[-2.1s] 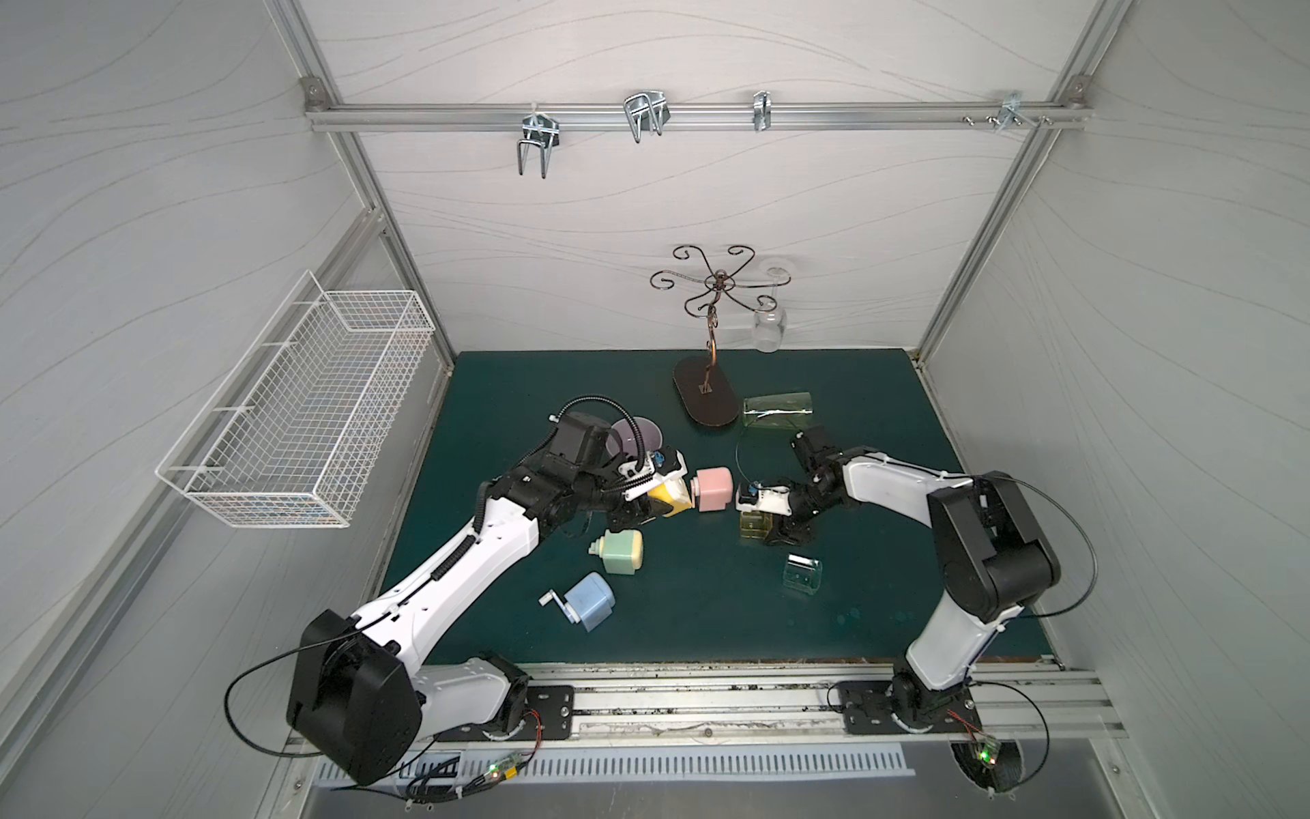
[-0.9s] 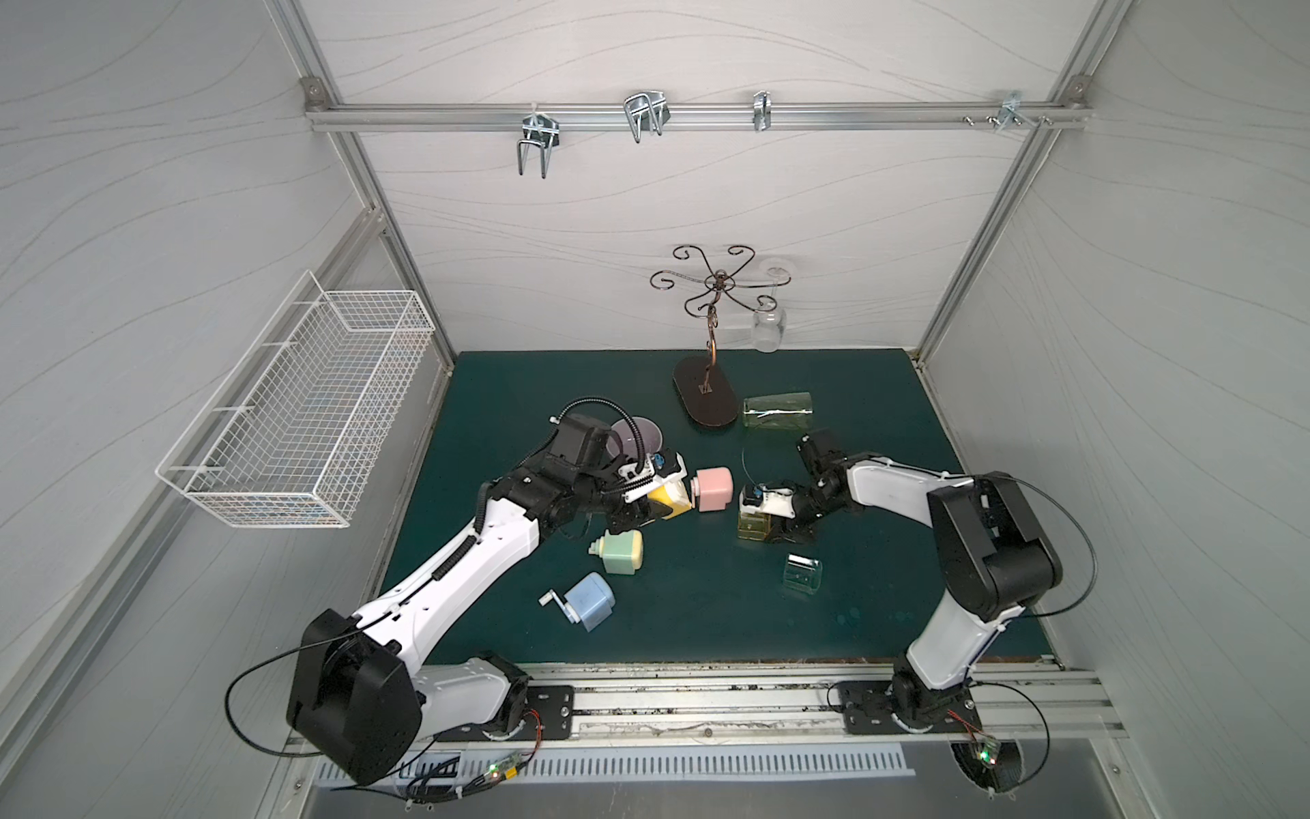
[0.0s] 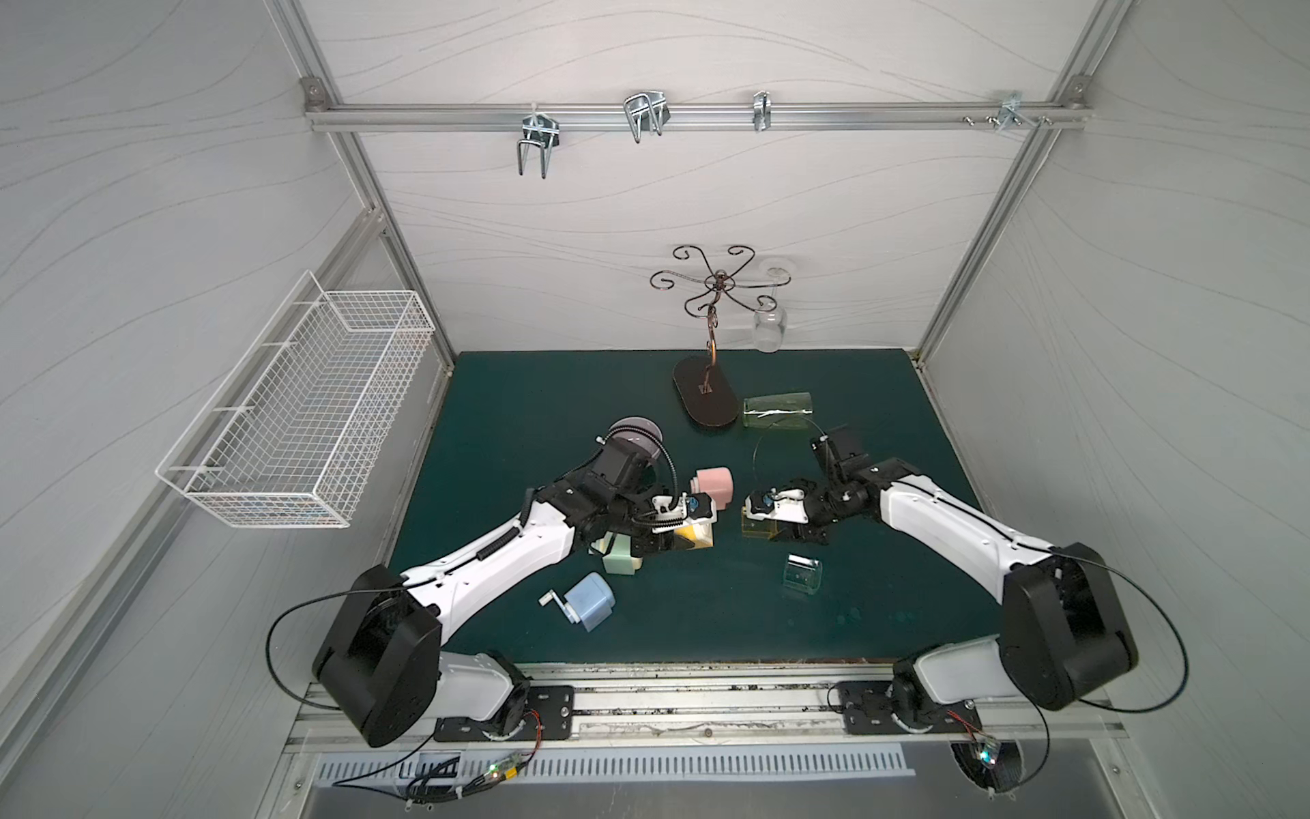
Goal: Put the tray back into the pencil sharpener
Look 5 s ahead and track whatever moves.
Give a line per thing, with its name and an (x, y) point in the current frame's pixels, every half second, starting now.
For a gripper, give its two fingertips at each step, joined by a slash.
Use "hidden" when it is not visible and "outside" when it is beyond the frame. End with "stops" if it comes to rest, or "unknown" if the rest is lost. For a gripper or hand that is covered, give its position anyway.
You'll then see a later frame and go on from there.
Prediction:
yellow pencil sharpener: (692, 532) (704, 534) (701, 540) (697, 546) (688, 555) (682, 558) (683, 552) (684, 550) (684, 549) (684, 549) (694, 549)
transparent yellow tray: (759, 524) (745, 534) (746, 539) stops
left gripper: (686, 551)/(686, 518) (696, 551)/(696, 520) (693, 557)/(693, 526) (689, 562)/(689, 532) (680, 572)/(681, 540) (675, 574)/(674, 542) (677, 568)/(673, 538) (679, 566)/(673, 535) (680, 565)/(673, 534) (680, 566)/(674, 535) (690, 565)/(684, 534)

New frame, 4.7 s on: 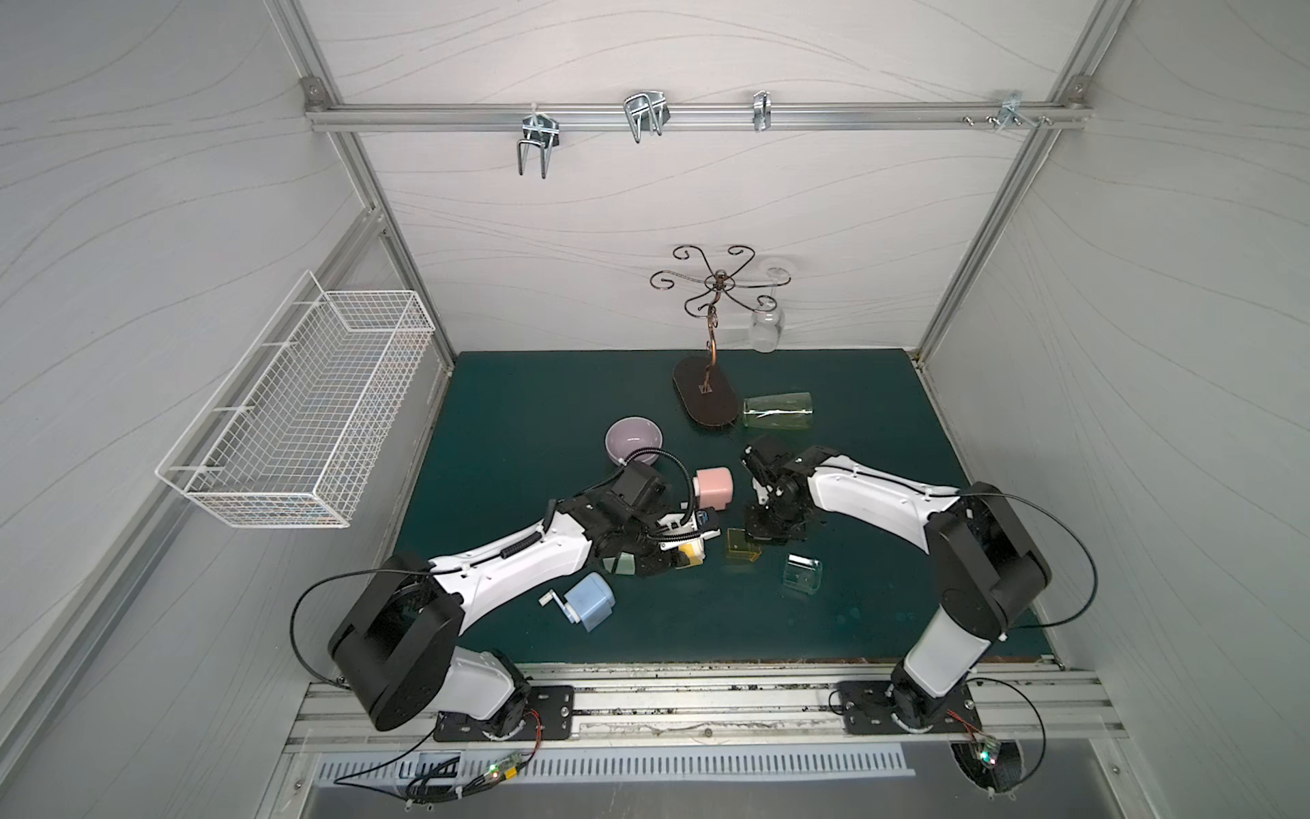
yellow pencil sharpener: (686, 551) (702, 547) (708, 551) (709, 553) (716, 549) stops
left gripper: (682, 567)/(675, 536) (698, 563)/(691, 532) (704, 567)/(698, 537) (705, 571)/(699, 538) (712, 565)/(706, 535) stops

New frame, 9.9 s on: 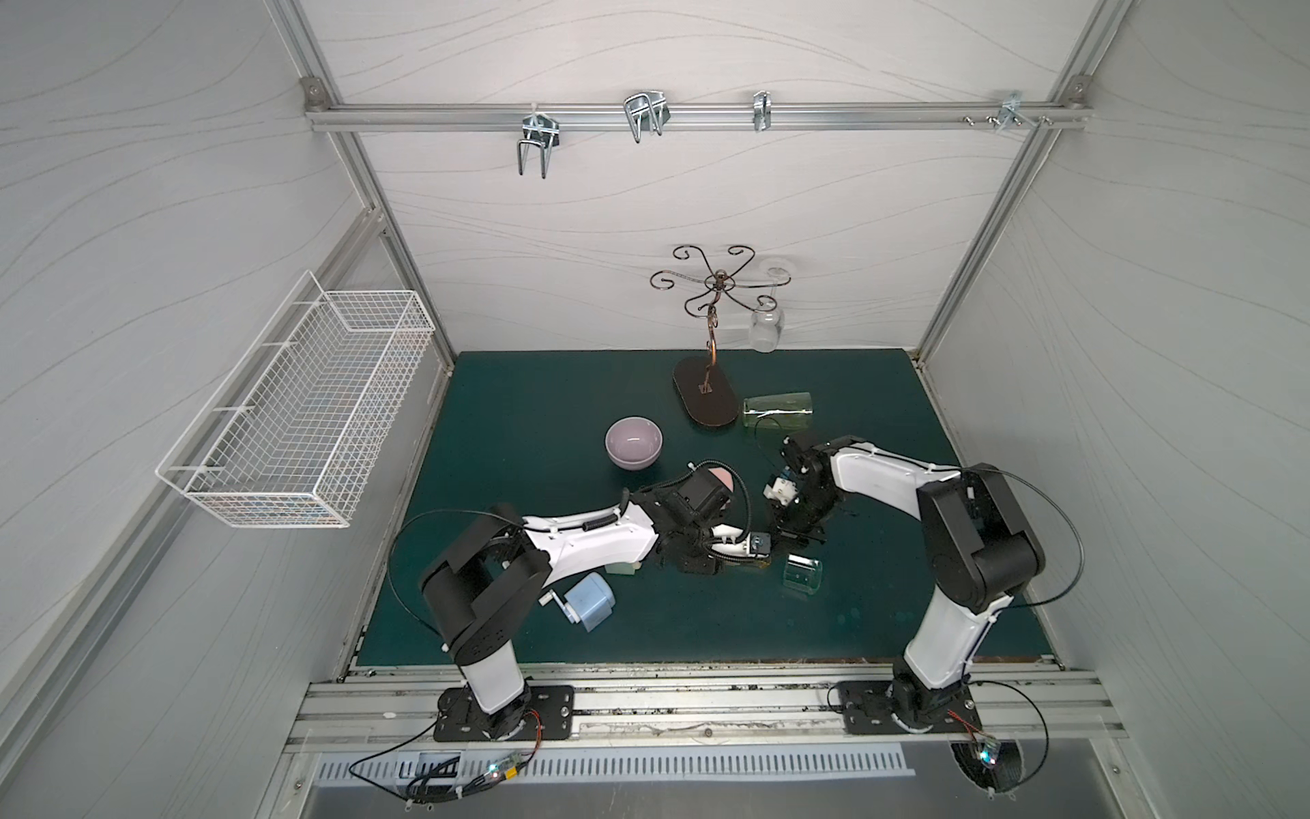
right gripper: (772, 551)/(768, 543) (772, 551)/(768, 543) (769, 550)/(765, 542) (763, 545)/(759, 537) (758, 546)/(754, 538) (752, 548)/(748, 539) (743, 546)/(739, 538) (753, 511)/(749, 503) (765, 524)/(761, 516) (759, 544)/(755, 536) (759, 531)/(755, 523)

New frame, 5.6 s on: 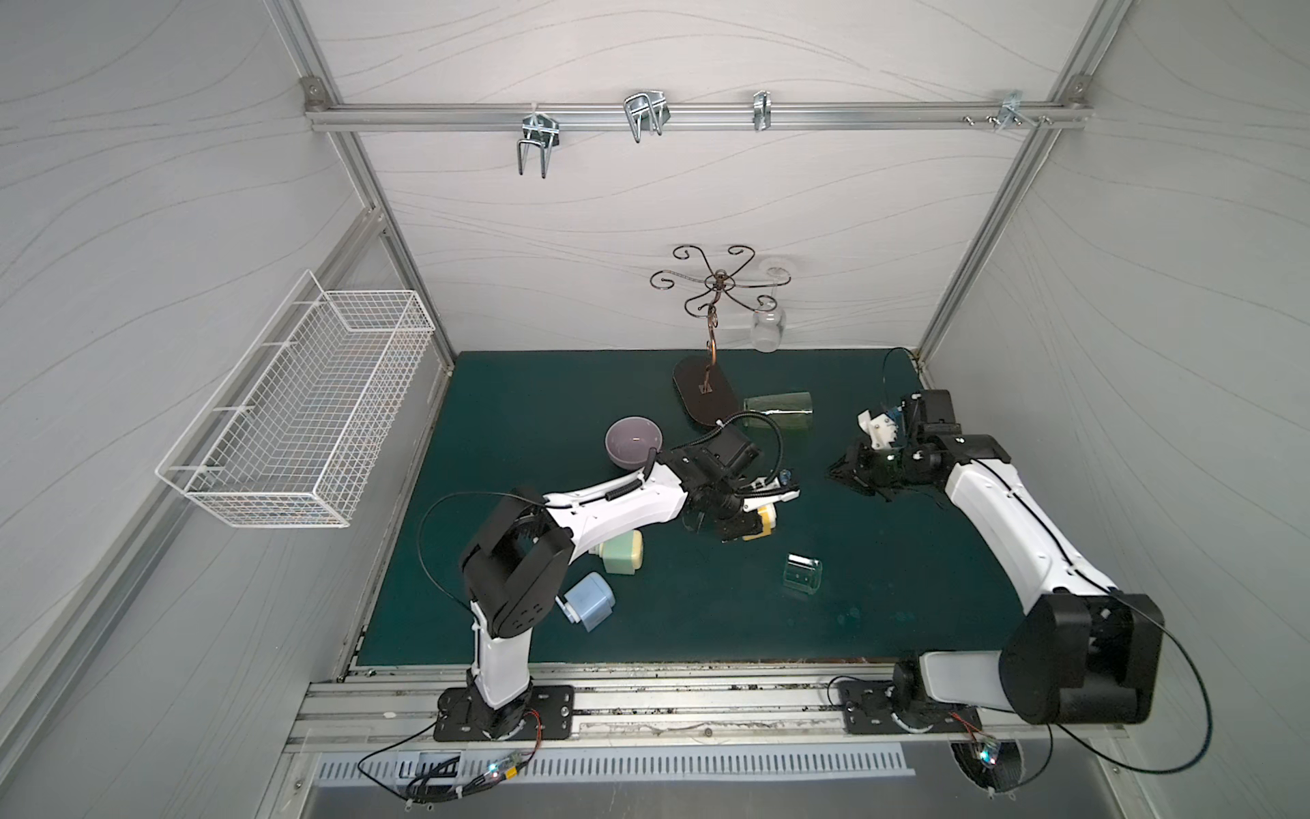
mint green pencil sharpener: (620, 551) (620, 551) (620, 551) (620, 551) (620, 551) (620, 551) (620, 551) (620, 545) (660, 547) (700, 549) (703, 561)
left gripper: (751, 538)/(743, 506) (751, 537)/(746, 503) (723, 538)/(725, 502) (654, 538)/(669, 509) (617, 552)/(622, 521) (613, 562)/(615, 528) (612, 567)/(616, 532) (612, 561)/(616, 528) (651, 563)/(655, 530) (690, 565)/(694, 532) (693, 575)/(699, 544)
right gripper: (833, 477)/(829, 469) (836, 483)/(832, 475) (840, 486)/(836, 478) (842, 488)/(840, 480) (843, 489)/(841, 481) (846, 489)/(844, 481) (847, 489)/(845, 481) (851, 489)/(849, 481) (838, 530)/(834, 520) (825, 571)/(819, 559) (818, 571)/(812, 559)

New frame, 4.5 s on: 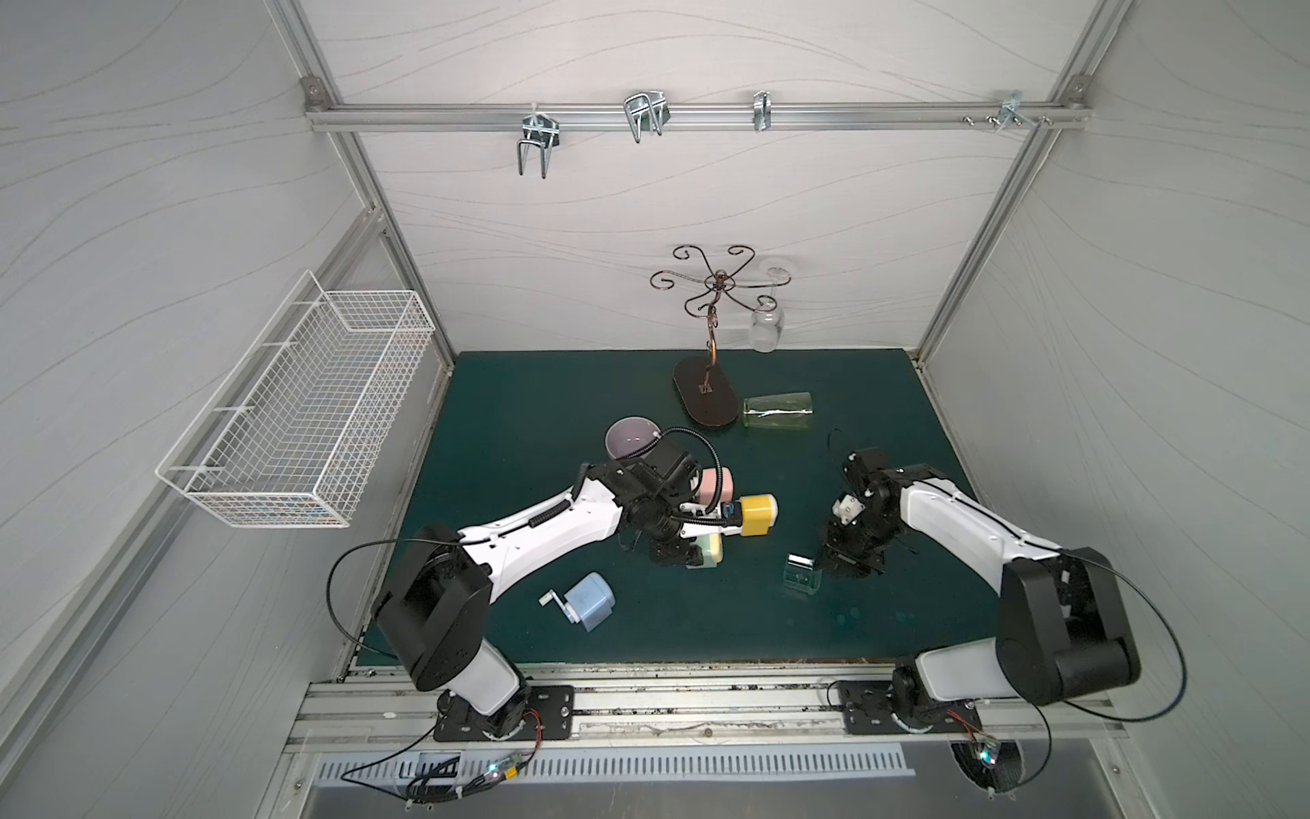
mint green pencil sharpener: (700, 549) (703, 561) (708, 577) (717, 576) (723, 577) (728, 577) (735, 577) stops
transparent green tray: (800, 575) (799, 572) (784, 569) (769, 581) stops
left gripper: (690, 565)/(694, 532) (693, 575)/(699, 544) (698, 590)/(704, 559) (708, 591)/(714, 559) (715, 592)/(721, 561) (721, 592)/(726, 561) (729, 594)/(733, 561) stops
right gripper: (825, 571)/(819, 559) (818, 571)/(812, 559) (800, 567)/(796, 555) (787, 577)/(783, 567) (795, 570)/(791, 559) (799, 585)/(796, 575) (784, 583)/(782, 573) (786, 580)/(784, 570) (793, 576)/(789, 565) (786, 577)/(784, 567) (782, 579)/(780, 569)

